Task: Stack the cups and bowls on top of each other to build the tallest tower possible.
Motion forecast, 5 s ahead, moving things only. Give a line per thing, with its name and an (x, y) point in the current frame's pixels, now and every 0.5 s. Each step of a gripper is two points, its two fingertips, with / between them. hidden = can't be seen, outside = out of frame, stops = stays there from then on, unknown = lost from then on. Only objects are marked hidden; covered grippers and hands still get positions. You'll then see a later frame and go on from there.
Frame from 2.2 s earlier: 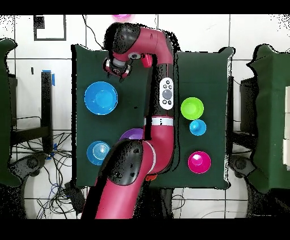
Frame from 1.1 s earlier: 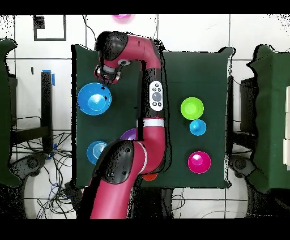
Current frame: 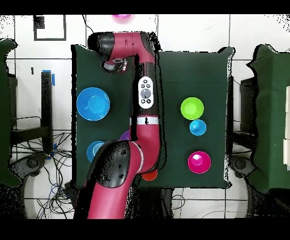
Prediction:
gripper: (120, 73)/(120, 73) (124, 66)/(124, 66) (126, 61)/(134, 63) (131, 63)/(140, 64) (124, 68)/(134, 68) (109, 67)/(119, 68) (97, 66)/(107, 67) (90, 74)/(101, 76) (91, 82)/(94, 82) (94, 85)/(94, 85) (97, 89)/(97, 89)

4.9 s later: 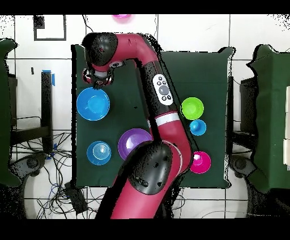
large blue bowl: (93, 104) (93, 104) (93, 104) (93, 104) (93, 104) (95, 102) (94, 101) (94, 101) (96, 96) (102, 90) (110, 84)
gripper: (97, 89)/(97, 89) (98, 92)/(98, 92) (99, 95)/(99, 95) (99, 95)/(99, 95) (101, 97)/(101, 97) (99, 96)/(99, 96) (99, 96)/(99, 96) (99, 94)/(99, 94) (103, 89)/(103, 89) (108, 83)/(108, 83) (116, 77)/(116, 77)

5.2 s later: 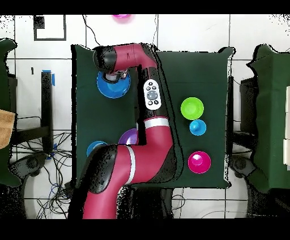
large blue bowl: (114, 82) (126, 80) (135, 80) (138, 83) (137, 86) stops
gripper: (119, 77)/(119, 77) (130, 75)/(130, 75) (140, 74)/(140, 74) (143, 85)/(143, 85) (133, 101)/(133, 101) (129, 101)/(129, 101) (132, 91)/(132, 91) (137, 77)/(137, 77) (141, 65)/(141, 65) (153, 60)/(153, 60) (174, 59)/(174, 59)

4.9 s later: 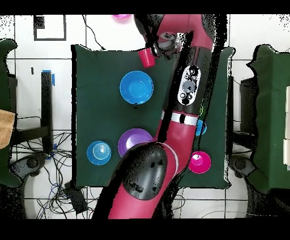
gripper: (173, 59)/(173, 59) (183, 61)/(189, 60) (186, 66)/(196, 64) (181, 73)/(191, 71) (176, 83)/(186, 82) (176, 95)/(185, 95) (179, 99)/(188, 99) (180, 94)/(188, 93) (178, 92)/(186, 92) (176, 98)/(184, 98) (178, 99)/(186, 99)

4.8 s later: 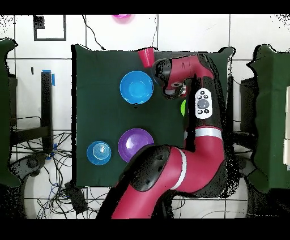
gripper: (177, 99)/(185, 99) (179, 99)/(187, 98) (182, 95)/(191, 95) (182, 93)/(191, 93) (182, 92)/(191, 92) (183, 91)/(192, 91) (183, 94)/(192, 94) (180, 97)/(189, 97) (176, 99)/(184, 100) (175, 105)/(183, 105) (181, 103)/(189, 104)

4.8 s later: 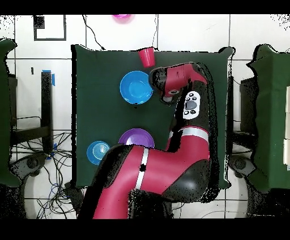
gripper: (178, 104)/(186, 104) (183, 101)/(191, 102) (185, 100)/(193, 101) (187, 100)/(195, 101) (191, 98)/(199, 99) (193, 96)/(201, 97) (192, 98)/(200, 99) (190, 103)/(199, 104) (189, 107)/(197, 107) (190, 109)/(197, 109) (194, 106)/(194, 106)

